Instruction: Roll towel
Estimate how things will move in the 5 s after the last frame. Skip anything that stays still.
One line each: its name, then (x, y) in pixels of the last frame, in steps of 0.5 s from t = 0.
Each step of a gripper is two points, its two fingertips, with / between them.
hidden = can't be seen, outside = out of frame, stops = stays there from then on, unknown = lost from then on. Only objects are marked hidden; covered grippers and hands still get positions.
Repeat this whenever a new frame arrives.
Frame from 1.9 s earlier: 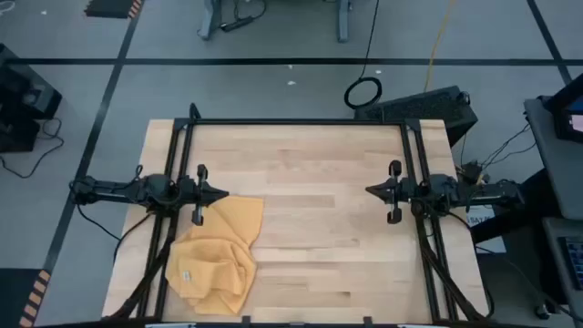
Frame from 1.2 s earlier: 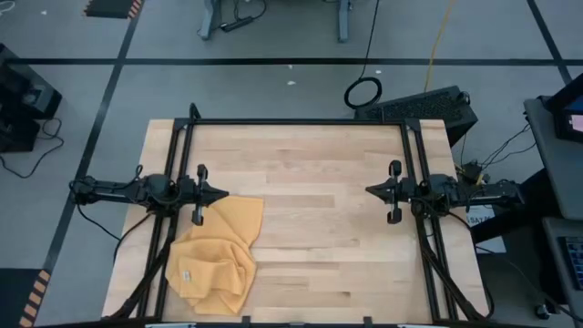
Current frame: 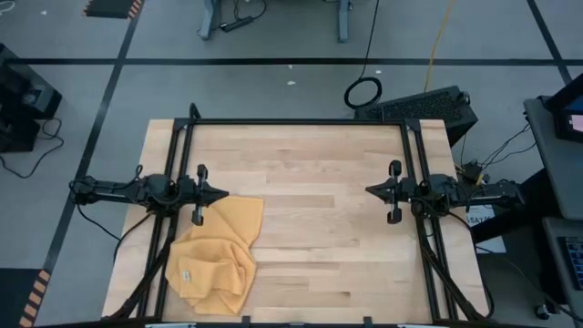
robot's left gripper: (229, 195)/(229, 195) (229, 195)/(229, 195) (229, 195)/(229, 195) (229, 195)/(229, 195) (229, 195)/(229, 195) (229, 194)/(229, 194) (229, 185)/(229, 185) (219, 169)/(219, 169) (229, 173)/(229, 173) (245, 208)/(245, 215) (249, 227)/(249, 235)
robot's right gripper: (365, 189)/(365, 189) (365, 189)/(365, 189) (365, 189)/(365, 189) (365, 189)/(365, 189) (366, 187)/(366, 187) (385, 170)/(385, 170) (379, 159)/(379, 159) (359, 165)/(359, 165) (345, 176)/(345, 176) (342, 186)/(342, 186) (343, 188)/(343, 188)

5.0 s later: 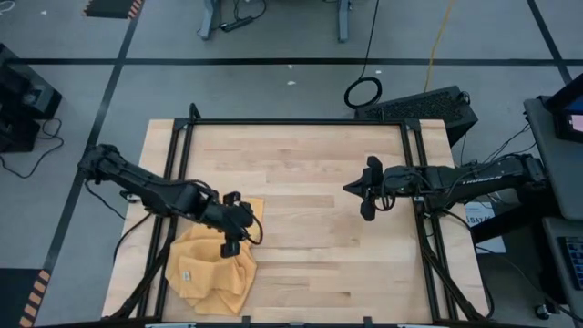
yellow towel: (217, 258) (217, 258) (217, 258) (220, 254) (232, 239) (244, 228) (257, 218) (270, 209) (275, 208) stops
robot's left gripper: (249, 227)/(249, 235) (242, 210)/(243, 222) (248, 195)/(249, 207) (250, 202)/(250, 204) (261, 186)/(262, 186) (278, 163)/(278, 164) (285, 163)/(285, 163) (289, 164)/(289, 164) (291, 160)/(292, 167) (290, 158)/(294, 176) (291, 164)/(293, 176)
robot's right gripper: (343, 188)/(343, 188) (341, 187)/(341, 187) (342, 187)/(342, 187) (341, 186)/(341, 186) (337, 179)/(337, 179) (315, 183)/(315, 183) (304, 178)/(308, 167) (303, 179)/(304, 173) (301, 172)/(301, 172) (297, 175)/(297, 175) (301, 170)/(301, 170)

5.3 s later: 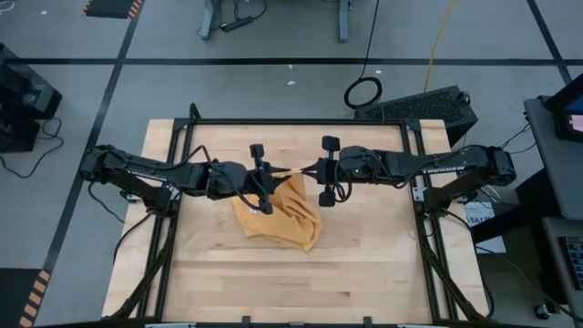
yellow towel: (278, 210) (277, 209) (284, 208) (286, 215) (287, 219) (288, 220) (289, 220) (288, 220) (287, 220) (288, 223) (288, 227)
robot's left gripper: (291, 170)/(291, 174) (298, 161)/(298, 161) (297, 155)/(297, 156) (286, 163)/(286, 164) (289, 187)/(289, 187) (291, 199)/(291, 199) (286, 217)/(286, 218) (270, 237)/(270, 237) (268, 242)/(267, 242) (272, 211)/(272, 212) (289, 195)/(289, 195)
robot's right gripper: (301, 171)/(301, 171) (315, 179)/(316, 172) (327, 191)/(327, 178) (335, 208)/(336, 197) (330, 199)/(334, 187) (321, 216)/(321, 206) (330, 246)/(327, 238) (335, 229)/(335, 220) (337, 223)/(338, 215) (331, 237)/(331, 237) (325, 218)/(325, 217)

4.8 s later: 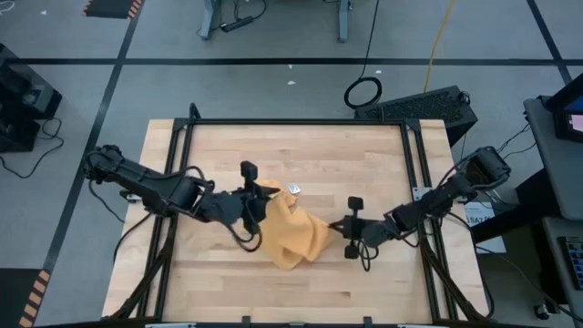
yellow towel: (288, 225) (289, 230) (286, 236) (285, 238) (286, 238) (289, 230) (292, 210) (293, 215) (294, 221) (295, 225) (297, 226)
robot's left gripper: (281, 189)/(281, 190) (274, 230)/(274, 230) (252, 276)/(252, 276) (263, 282)/(263, 282) (268, 274)/(268, 274) (272, 253)/(272, 253) (270, 187)/(270, 187) (274, 224)/(274, 224) (270, 232)/(270, 233) (271, 232)/(271, 232) (272, 223)/(272, 224)
robot's right gripper: (328, 224)/(328, 224) (327, 239)/(327, 238) (334, 241)/(334, 234) (306, 216)/(306, 206) (294, 231)/(293, 223) (305, 210)/(305, 210) (338, 172)/(338, 172) (363, 226)/(363, 224) (366, 241)/(366, 226) (342, 231)/(343, 220) (348, 266)/(345, 259)

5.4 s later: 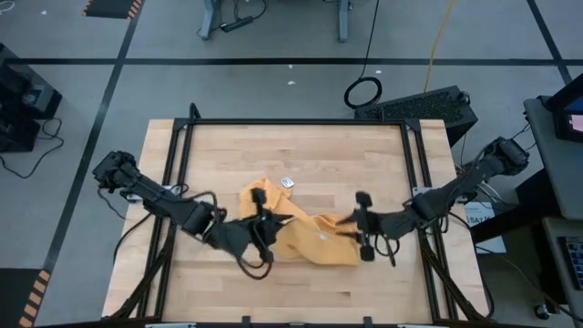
yellow towel: (298, 227) (301, 225) (303, 222) (307, 219) (311, 215) (315, 210) (315, 214) (312, 223) stops
robot's left gripper: (296, 214)/(296, 215) (313, 200)/(313, 200) (311, 196)/(311, 198) (270, 186)/(277, 204) (265, 197)/(272, 211) (290, 158)/(299, 174) (314, 151)/(318, 172) (318, 188)/(316, 207) (336, 196)/(334, 214) (349, 200)/(345, 217) (346, 216)/(345, 217)
robot's right gripper: (335, 231)/(335, 223) (321, 216)/(322, 199) (309, 203)/(309, 200) (343, 181)/(343, 180) (355, 170)/(355, 170) (358, 158)/(358, 158) (334, 175)/(334, 175) (341, 216)/(341, 216) (351, 223)/(351, 223) stops

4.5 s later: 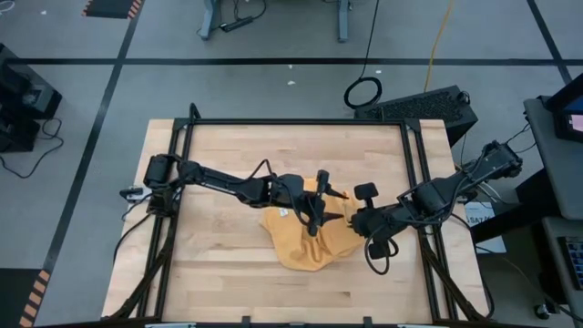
yellow towel: (312, 225) (312, 225) (312, 225) (312, 226) (312, 229) (312, 231) (311, 227) (313, 200) (315, 191) (314, 207) (316, 214)
robot's left gripper: (349, 200)/(345, 217) (346, 216)/(345, 217) (334, 212)/(334, 212) (290, 241)/(290, 241) (280, 260)/(280, 260) (280, 255)/(280, 255) (284, 227)/(284, 227) (269, 152)/(269, 152) (280, 219)/(280, 219) (277, 228)/(277, 228) (278, 230)/(278, 230)
robot's right gripper: (349, 224)/(349, 224) (348, 224)/(348, 224) (350, 221)/(349, 215) (343, 230)/(343, 218) (335, 203)/(336, 194) (331, 209)/(331, 201) (336, 186)/(336, 186) (370, 126)/(370, 126) (360, 170)/(360, 170) (356, 219)/(357, 216) (381, 249)/(380, 236)

